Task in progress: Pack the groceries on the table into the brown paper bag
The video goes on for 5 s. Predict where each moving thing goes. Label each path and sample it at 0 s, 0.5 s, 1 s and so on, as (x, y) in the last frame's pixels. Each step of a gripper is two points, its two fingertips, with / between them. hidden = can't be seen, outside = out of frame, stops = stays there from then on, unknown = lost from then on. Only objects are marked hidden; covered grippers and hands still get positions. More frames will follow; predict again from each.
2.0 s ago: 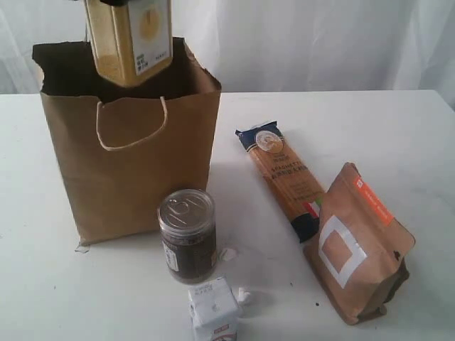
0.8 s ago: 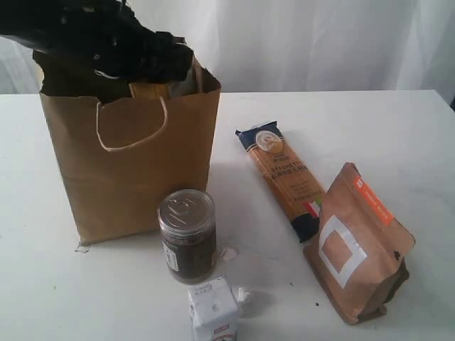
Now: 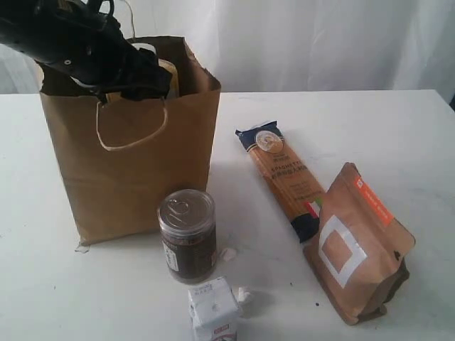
robot's left gripper: (114, 28)/(162, 34) (102, 12)/(175, 18) outside outside (116, 192)/(197, 189) (155, 200)/(224, 187) (176, 211)/(241, 199) (161, 194)/(230, 184) (142, 202)/(195, 210) (90, 202)/(100, 213) outside

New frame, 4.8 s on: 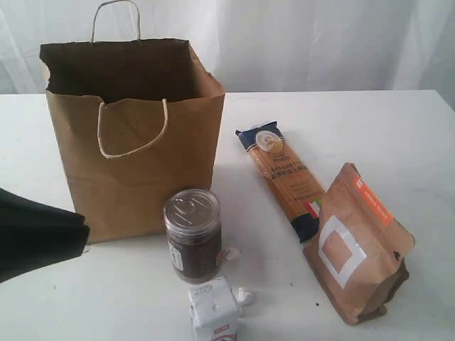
robot's left gripper: (21, 198)/(27, 211) outside outside outside outside outside outside stops
robot's right gripper: outside outside outside outside outside outside outside outside outside (334, 74)/(334, 74) (379, 71)/(379, 71)

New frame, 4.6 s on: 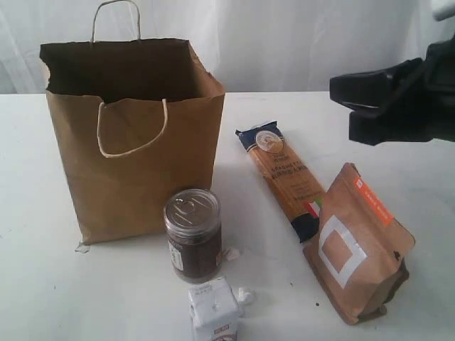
dark jar with pull-tab lid: (193, 235) (193, 235) (193, 235) (193, 235) (193, 235) (192, 235) (190, 235) (191, 235) (194, 234) (197, 229) (215, 170)
robot's right gripper: (332, 86)/(332, 86) (380, 70)/(380, 70) (421, 111)/(421, 111) (319, 188)/(359, 180) (202, 203)/(250, 183) (165, 239)/(220, 201) (167, 251)/(220, 212) (163, 241)/(214, 206) (164, 227)/(207, 200) (164, 220)/(210, 192) (191, 196)/(242, 158)

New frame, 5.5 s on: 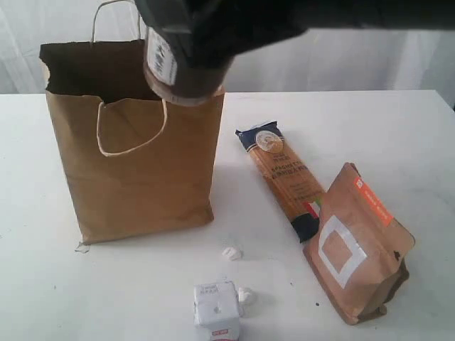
dark jar with pull-tab lid: (190, 39) (125, 4) (108, 77) (141, 90) (147, 65) (139, 92) (151, 92) (164, 80) (157, 78) (150, 78) (117, 75)
robot's right gripper: outside outside (81, 78)/(114, 33) (105, 61)/(151, 37) (112, 46)/(164, 39) (102, 73)/(152, 62) (115, 76)/(162, 57) (135, 68)/(181, 49) (136, 69)/(182, 51) (115, 62)/(165, 48) (80, 52)/(133, 36)

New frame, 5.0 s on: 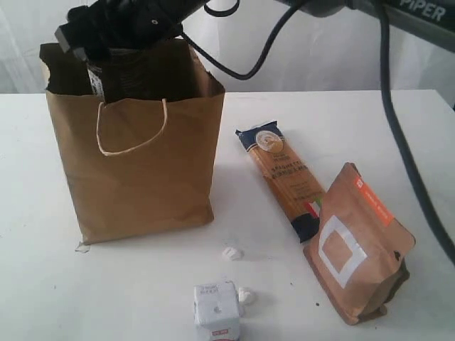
brown pouch with white square: (358, 245) (358, 245) (358, 245) (358, 245) (358, 245) (358, 245) (358, 245) (358, 245) (356, 240) (354, 234) (362, 154)
robot's right gripper: (80, 52)/(133, 36) (64, 52)/(120, 30) (66, 56)/(121, 32) (109, 10)/outside (276, 1)/outside (318, 202)/(369, 162) outside/(250, 277) (341, 203)/(391, 169) (343, 205)/(394, 181) (338, 215)/(345, 211) (354, 124)/(357, 123)

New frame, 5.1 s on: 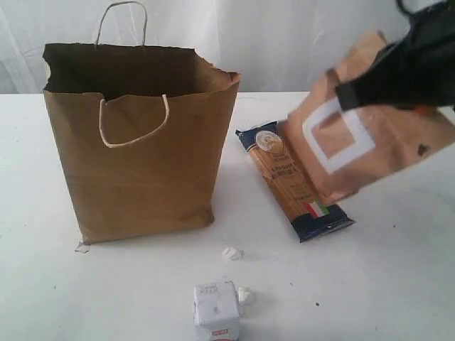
brown pouch with white square: (365, 121) (333, 0) (219, 0) (130, 0) (102, 6) (119, 39) (160, 71) (184, 81) (190, 86) (189, 103) (176, 111)
robot's right gripper: (361, 85)/(364, 84) outside outside outside outside (96, 4)/(97, 0) (136, 51)/(137, 49) (174, 26)/(176, 25) (180, 57)/(182, 55) (166, 68)/(194, 45) (165, 50)/(189, 31)

